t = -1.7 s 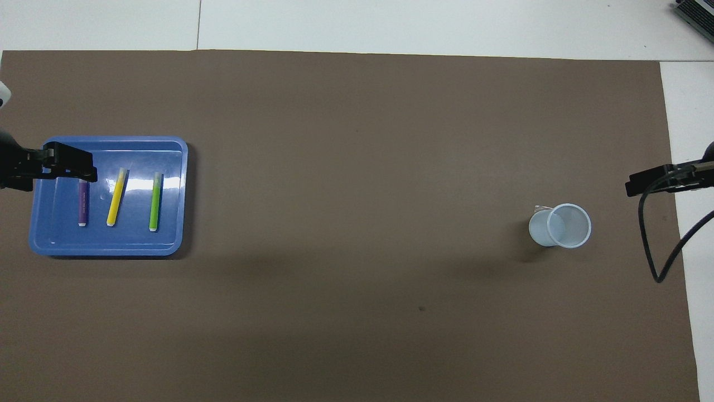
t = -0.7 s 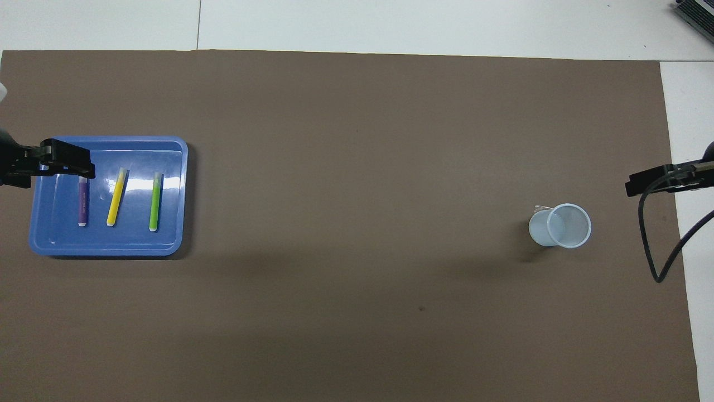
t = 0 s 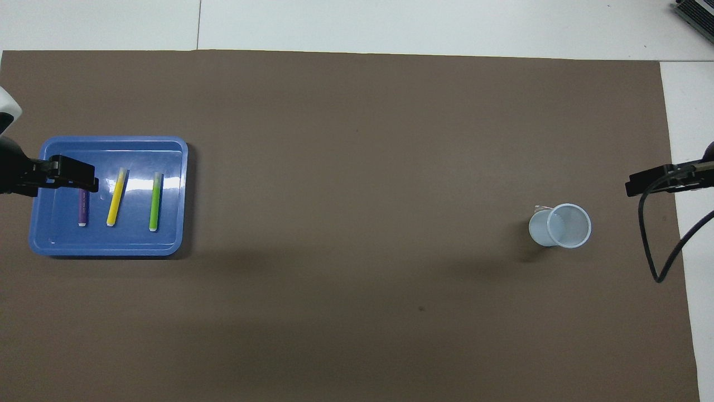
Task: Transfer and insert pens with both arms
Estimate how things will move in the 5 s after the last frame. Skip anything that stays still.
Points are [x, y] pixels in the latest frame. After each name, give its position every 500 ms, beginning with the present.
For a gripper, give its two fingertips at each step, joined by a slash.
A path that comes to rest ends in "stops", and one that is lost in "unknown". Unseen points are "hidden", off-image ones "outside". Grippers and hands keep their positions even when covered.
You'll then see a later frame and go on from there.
green pen: [155, 202] [155, 202] [155, 202] [155, 202] [155, 202] [154, 202] [147, 198] [140, 191] [172, 194] [216, 190] [229, 185]
robot's left gripper: [92, 185]/[34, 189] [123, 196]/[75, 198] [147, 187]/[104, 188] [165, 183]/[126, 184] [166, 189]/[140, 190] [157, 188]/[150, 188] [157, 187]/[150, 187] [143, 177]/[135, 178] [168, 177]/[161, 181] [212, 178]/[208, 186] [223, 177]/[221, 186]

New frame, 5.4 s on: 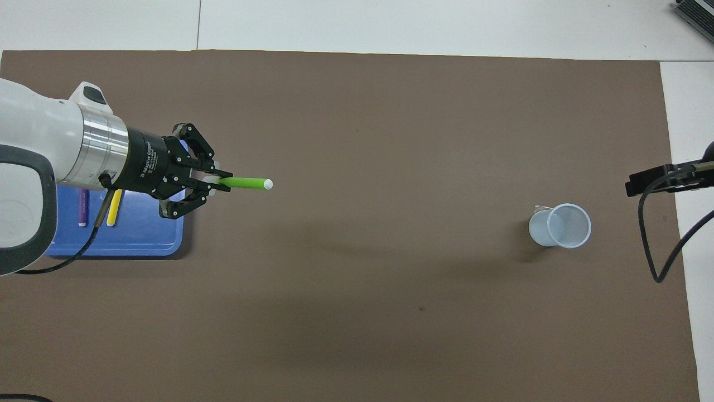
green pen: [236, 182] [238, 181] [240, 181] [244, 185] [250, 193] [264, 205] [283, 219] [295, 226] [300, 230] [301, 234] [302, 237]
robot's left gripper: [227, 176]/[225, 186] [230, 175]/[229, 185] [230, 175]/[229, 185] [234, 181]/[233, 191] [238, 187]/[237, 196] [253, 200]/[252, 210] [274, 215]/[272, 225] [286, 222]/[285, 232] [290, 224]/[289, 234] [290, 229]/[289, 239] [290, 231]/[289, 241]
robot's right gripper: [692, 183]/[633, 189] [692, 183]/[633, 189] [692, 183]/[633, 189] [688, 181]/[629, 187] [607, 156]/[554, 158] [525, 162]/[481, 137] [449, 203]/[399, 183] [383, 255]/[327, 243] [356, 250]/[305, 240] [345, 241]/[309, 234] [336, 232]/[307, 225]

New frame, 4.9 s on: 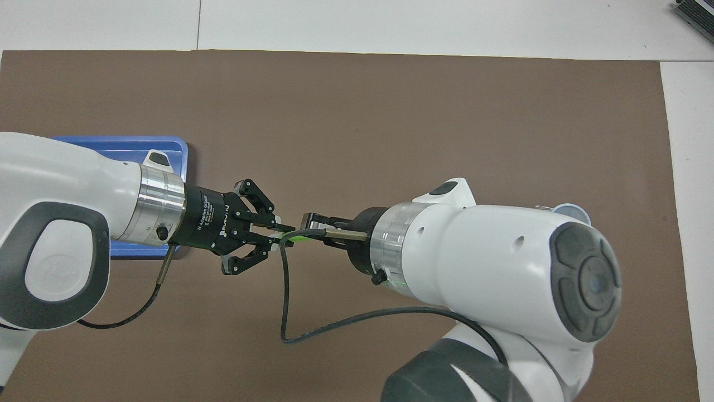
green pen: [302, 237] [302, 237] [303, 237] [339, 233] [376, 229] [427, 225] [530, 217] [576, 207] [583, 208] [573, 217] [560, 217]
robot's left gripper: [290, 231]/[289, 241] [291, 231]/[289, 241] [292, 232]/[291, 242] [295, 233]/[294, 243] [299, 229]/[297, 247] [281, 215]/[278, 257] [250, 250]/[232, 280] [180, 255]/[152, 267] [120, 238]/[92, 238] [114, 217]/[88, 212] [126, 201]/[102, 195]
robot's right gripper: [336, 233]/[308, 226] [332, 232]/[311, 226] [326, 231]/[312, 227] [323, 230]/[312, 227] [341, 224]/[331, 222] [431, 213]/[421, 215] [557, 202]/[547, 207] [582, 191]/[573, 197] [598, 191]/[590, 198] [587, 202]/[579, 208] [591, 199]/[571, 215]

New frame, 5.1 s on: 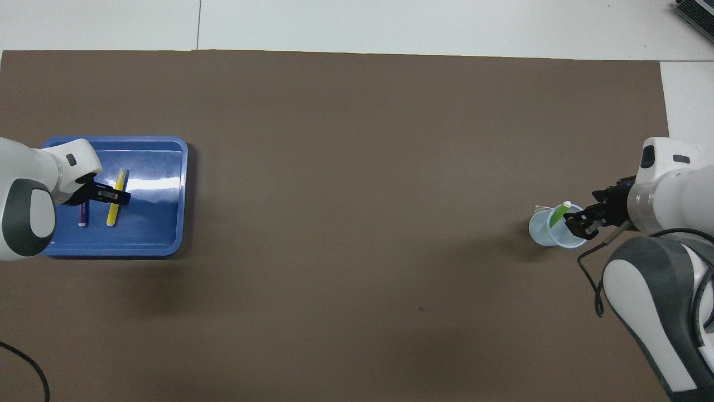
yellow pen: [116, 198] [116, 198] [113, 198] [114, 198] [141, 204] [175, 211] [189, 210] [211, 219] [232, 224] [241, 224] [241, 224]
robot's left gripper: [126, 197]/[102, 191] [126, 188]/[102, 182] [120, 187]/[114, 185] [121, 188]/[114, 187] [141, 187]/[134, 190] [178, 204]/[173, 211] [198, 204]/[195, 212] [217, 216]/[215, 225] [237, 222]/[236, 231] stops
robot's right gripper: [595, 196]/[569, 217] [591, 183]/[548, 216] [575, 199]/[527, 222] [481, 220]/[431, 218] [435, 206]/[390, 189] [389, 229]/[342, 210] [351, 227]/[304, 207] [314, 229]/[266, 210] [285, 234]/[241, 226] [269, 232]/[234, 225] [259, 225]/[248, 223]

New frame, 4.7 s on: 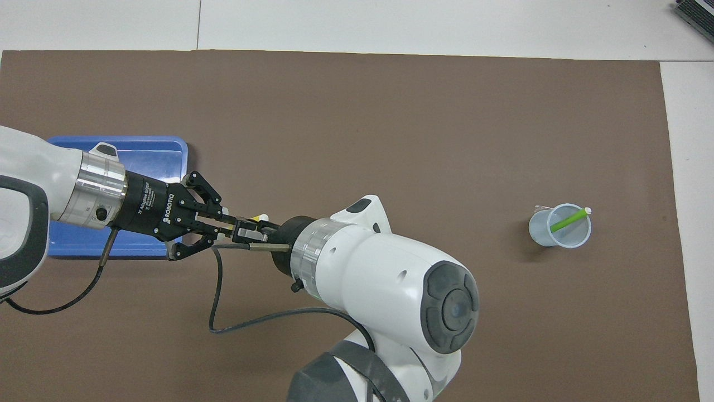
yellow pen: [241, 224] [241, 224] [250, 218] [304, 208] [416, 207] [521, 212] [560, 206] [571, 215] [559, 218] [555, 224] [554, 226]
purple pen: hidden hidden hidden hidden hidden [83, 198] [83, 198] [83, 198] [83, 198] [83, 198] [99, 197]
robot's left gripper: [238, 222]/[237, 232] [238, 223]/[237, 233] [240, 215]/[237, 239] [239, 214]/[235, 243] [216, 234]/[199, 256] [133, 232]/[109, 237] [79, 217]/[55, 214] [79, 204]/[56, 201] [89, 200]/[68, 197] [91, 197]/[71, 194] [85, 194]/[78, 193]
robot's right gripper: [265, 229]/[239, 224] [259, 225]/[248, 222] [266, 216]/[256, 214] [315, 202]/[306, 202] [422, 197]/[413, 200] [527, 200]/[518, 206] [569, 195]/[562, 202] [581, 203]/[574, 209] [590, 207]/[581, 216] [606, 194]/[574, 228] [603, 184]/[571, 220]

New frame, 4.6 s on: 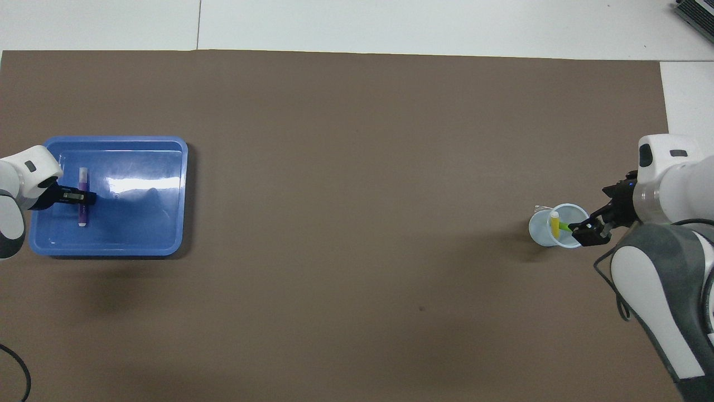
purple pen: [83, 198] [101, 197] [120, 197] [140, 198] [185, 203] [224, 208] [237, 220] [239, 227] stops
robot's left gripper: [91, 197]/[71, 194] [86, 193]/[79, 192] [105, 187]/[97, 187] [144, 195]/[137, 199] [189, 197]/[185, 205] [237, 205]/[235, 214] [249, 215]/[248, 225] stops
robot's right gripper: [607, 193]/[575, 227] [602, 183]/[569, 219] [594, 173]/[562, 211] [520, 189]/[477, 213] [464, 211]/[420, 206] [405, 211]/[363, 198] [320, 224]/[277, 211] [284, 214]/[253, 205] [277, 218]/[246, 210] [272, 219]/[246, 213] [265, 215]/[256, 213]

